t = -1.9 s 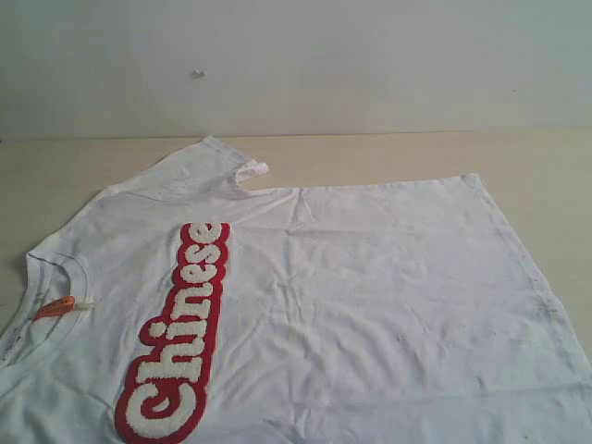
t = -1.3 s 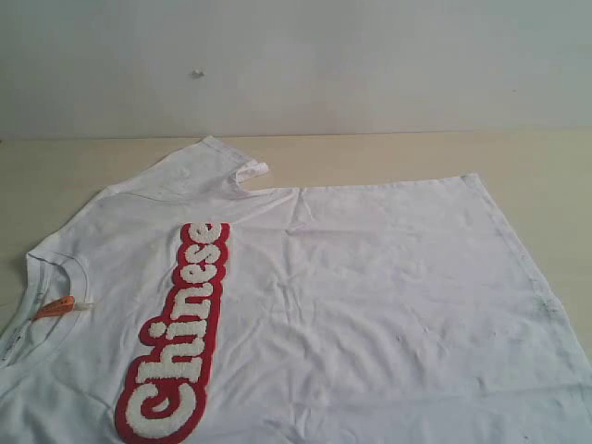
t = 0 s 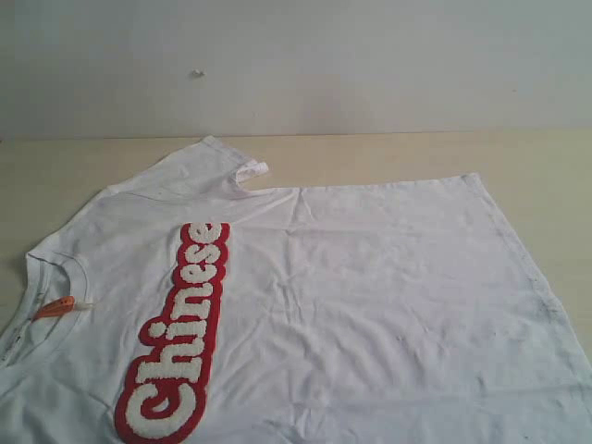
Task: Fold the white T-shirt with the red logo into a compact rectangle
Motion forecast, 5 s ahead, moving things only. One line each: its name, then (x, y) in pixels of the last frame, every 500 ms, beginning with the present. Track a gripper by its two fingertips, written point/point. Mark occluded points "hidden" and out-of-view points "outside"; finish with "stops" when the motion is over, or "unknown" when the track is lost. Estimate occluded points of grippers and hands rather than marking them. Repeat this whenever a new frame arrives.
robot's left gripper: outside (81, 202)/(81, 202) (83, 262)/(79, 314) (90, 234)/(89, 301) (110, 246)/(104, 315) (87, 255)/(63, 327) (24, 251)/outside (33, 279)/outside (38, 299)/(1, 373) (40, 305)/(0, 378) (40, 305)/outside
robot's right gripper: outside (534, 142)/(534, 142) (474, 198)/(474, 198) (472, 199)/(473, 199) (470, 197)/(470, 197) (468, 196)/(468, 195) (467, 195)/(467, 195) (467, 194)/(467, 194) (467, 194)/(467, 194) (467, 194)/(467, 194) (430, 204)/(482, 173)

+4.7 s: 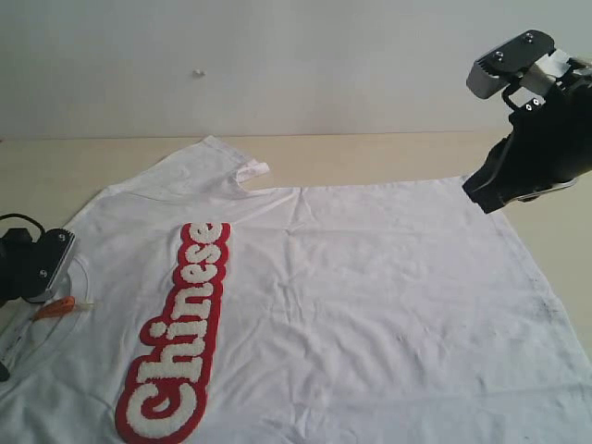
robot's right gripper: (463, 197)/(471, 191) (427, 204)/(481, 173) (426, 212)/(479, 181) (422, 221)/(484, 182) (492, 309)/(489, 222) (529, 336)/(510, 254) (567, 321)/(547, 249) (547, 323)/(527, 256) (542, 316)/(524, 249) (546, 322)/(525, 255) (546, 321)/(525, 255)

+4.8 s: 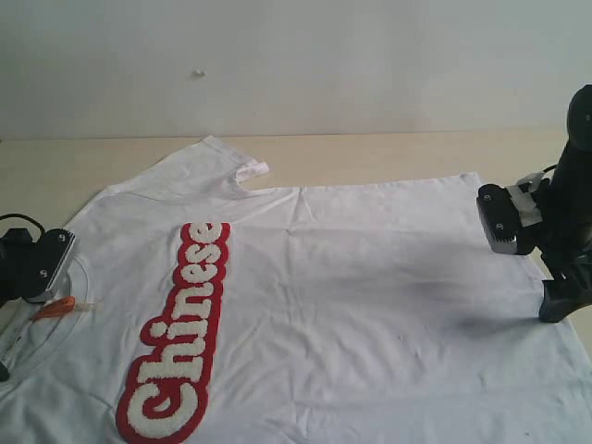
robot's left gripper: (39, 305)/outside (39, 305)/outside (39, 305)/outside (39, 305)/outside (39, 305)/outside (39, 305)/outside (39, 305)/outside (39, 305)/outside (39, 305)/outside (22, 335)/(18, 344) (21, 337)/(20, 341)
robot's right gripper: (546, 322)/(525, 255) (546, 322)/(525, 255) (543, 322)/(523, 255) (543, 322)/(523, 255) (546, 320)/(529, 273) (540, 297)/(538, 292) stops

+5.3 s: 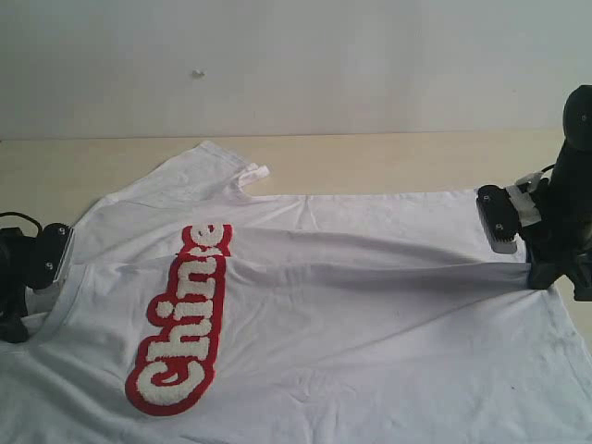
white T-shirt with red logo: (293, 317) (293, 317) (292, 313) (262, 251) (240, 194) (248, 165) (249, 169) (242, 193) (236, 216) (200, 236) (201, 236)
robot's left gripper: (22, 335)/(20, 340) (23, 332)/(21, 336) (24, 293)/(23, 297) outside outside outside outside outside (8, 154)/(10, 157) outside/(36, 152) (1, 175)/(1, 175)
robot's right gripper: (540, 297)/(538, 292) (539, 297)/(538, 292) (532, 287)/(531, 283) (553, 195)/(553, 190) (577, 100)/(579, 94) (578, 20)/(580, 12) (572, 58)/(577, 54) (522, 190)/(527, 189) (494, 133)/(503, 129) (493, 105)/(516, 98) (469, 144)/(470, 144)

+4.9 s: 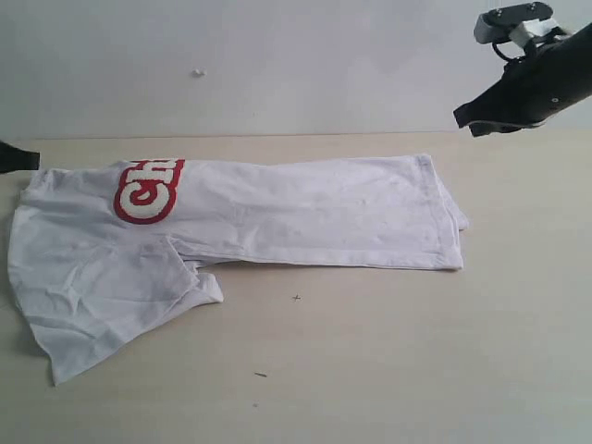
white T-shirt with red logo: (201, 236) (201, 236) (198, 241) (185, 263) (184, 263) (191, 278) (201, 293) (204, 296) (202, 291) (194, 269) (194, 269)
robot's left gripper: (4, 156)/(5, 156) (58, 256)/(58, 256) (117, 338)/(117, 338) (106, 316)/(108, 317) (134, 341)/(150, 359) (133, 338)/(135, 344) (120, 362)/(130, 400) (100, 377)/(111, 418) (46, 299)/(70, 317) (57, 245)/(86, 251) (89, 301)/(119, 326)
robot's right gripper: (475, 126)/(475, 126) (457, 205)/(457, 204) (457, 203)/(457, 203) (456, 206)/(457, 206) (456, 206)/(457, 206) (456, 206)/(457, 206) (456, 206)/(457, 206) (456, 206)/(457, 206) (456, 205)/(457, 205) (455, 192)/(455, 192) (441, 173)/(441, 173)

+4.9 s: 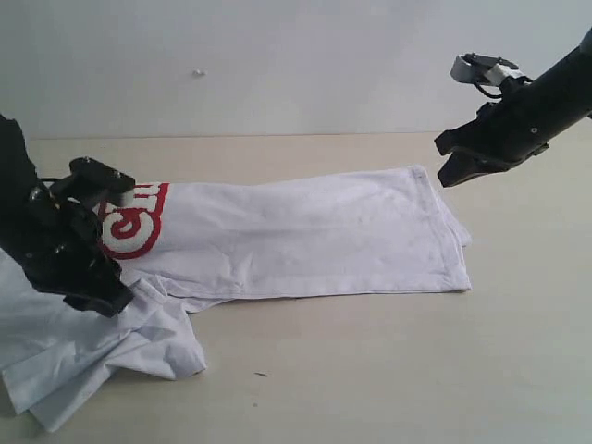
robot's left gripper: (93, 291)/(118, 310) (112, 322)/(137, 347) (117, 328)/(118, 330) (101, 279)/(101, 280) (131, 225)/(131, 229) (124, 195)/(131, 231) (82, 259)/(107, 285) (57, 302)/(82, 326) (81, 340)/(95, 356) (61, 278)/(92, 297) (58, 287)/(92, 301)
robot's right gripper: (442, 180)/(442, 180) (435, 152)/(435, 152) (433, 152)/(434, 152) (434, 151)/(434, 151) stops

